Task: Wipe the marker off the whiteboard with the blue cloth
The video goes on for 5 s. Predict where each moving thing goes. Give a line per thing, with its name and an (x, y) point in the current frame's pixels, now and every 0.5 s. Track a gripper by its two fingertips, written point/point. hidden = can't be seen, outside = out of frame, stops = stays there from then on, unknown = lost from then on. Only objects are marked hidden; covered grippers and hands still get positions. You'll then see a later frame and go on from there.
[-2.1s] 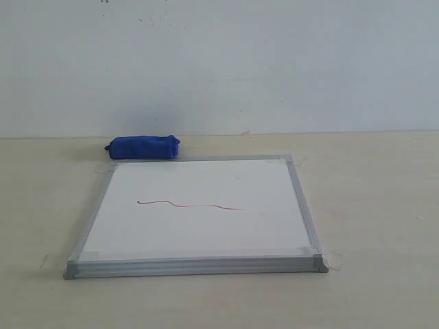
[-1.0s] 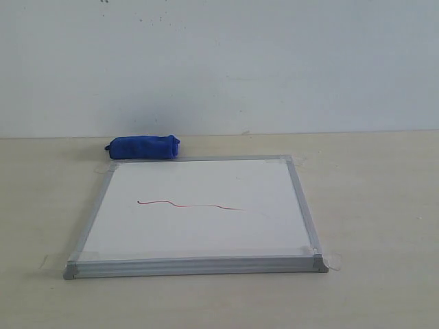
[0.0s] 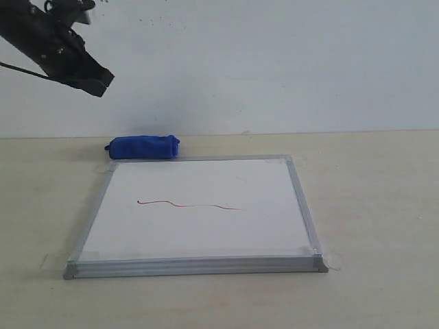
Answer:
blue cloth: (143, 147) (143, 147) (143, 147) (143, 147) (143, 147) (143, 147) (140, 139) (121, 115) (112, 145) (118, 175) (128, 192)
robot's left gripper: (102, 93)/(104, 94) (125, 131)/(126, 132) (139, 129)/(150, 149) (129, 132)/(137, 156) (137, 138)/(144, 161) (139, 135)/(147, 156) (145, 143)/(146, 147) (121, 105)/(125, 107) (104, 141)/(108, 142) (117, 176)/(122, 176) (119, 187)/(124, 189)

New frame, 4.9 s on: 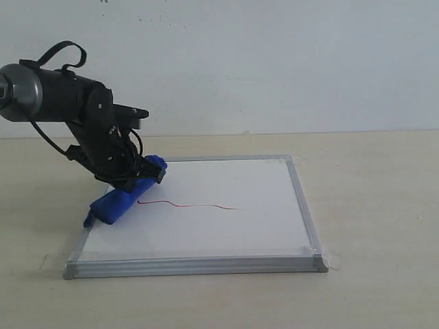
blue cloth: (128, 191) (130, 198) (129, 193) (130, 192) (147, 196) (156, 196) (149, 192) (180, 200) (210, 210) (213, 211) (217, 213)
robot's left gripper: (127, 188)/(132, 189) (137, 201)/(142, 203) (175, 207)/(179, 209) (110, 188)/(115, 189) (170, 205)/(175, 207) (140, 193)/(145, 195) (186, 207)/(191, 208) (150, 197)/(154, 198) (214, 218)/(218, 221) (181, 203)/(185, 205) (232, 225)/(236, 228)

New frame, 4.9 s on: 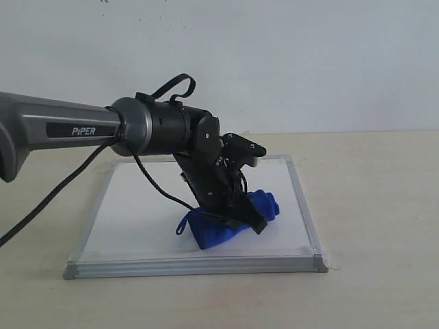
blue cloth: (232, 219) (156, 188) (206, 202) (208, 197) (205, 195) (237, 213) (226, 205) (211, 195) (234, 205) (218, 199) (214, 197)
robot's left gripper: (237, 228)/(241, 231) (161, 192)/(165, 194) (213, 207)/(217, 209) (231, 207)/(236, 209) (197, 196)/(201, 198) (249, 228)/(253, 232) (198, 191)/(202, 194) (257, 220)/(261, 224) (220, 207)/(224, 210) (223, 203)/(227, 206) (218, 206)/(222, 209)

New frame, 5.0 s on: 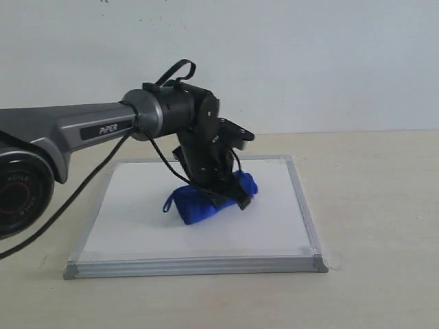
blue cloth: (214, 197) (248, 210) (278, 199) (303, 190) (311, 183) (316, 190) (322, 198) (326, 167) (311, 156) (268, 116) (304, 138)
robot's left gripper: (218, 206)/(222, 209) (250, 217)/(254, 220) (274, 200)/(279, 201) (312, 190)/(317, 190) (315, 186)/(321, 186) (331, 179)/(336, 179) (337, 193)/(342, 192) (331, 166)/(337, 163) (325, 159)/(331, 156) (274, 119)/(279, 114) (311, 141)/(315, 137)

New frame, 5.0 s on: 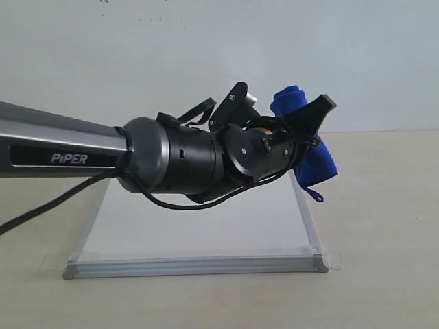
blue cloth: (304, 138) (321, 180) (322, 188) (323, 196) (325, 203) (330, 206) (334, 209) (341, 210) stops
robot's left gripper: (311, 141)/(315, 137) (328, 183)/(333, 179) (321, 196)/(326, 193) (333, 194)/(337, 190) (330, 204)/(335, 200) (330, 203)/(334, 200) (322, 208)/(342, 191) (320, 205)/(341, 190) (314, 191)/(316, 190) (294, 190)/(298, 189) (238, 257)/(241, 257)

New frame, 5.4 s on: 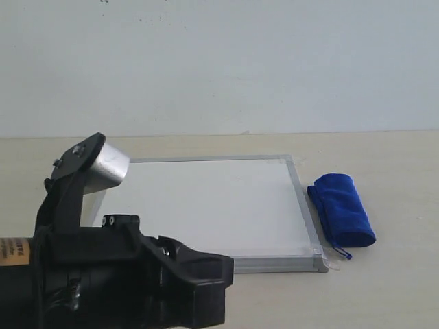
robot's left gripper: (232, 273)/(235, 274) (167, 232)/(169, 234) outside outside stops

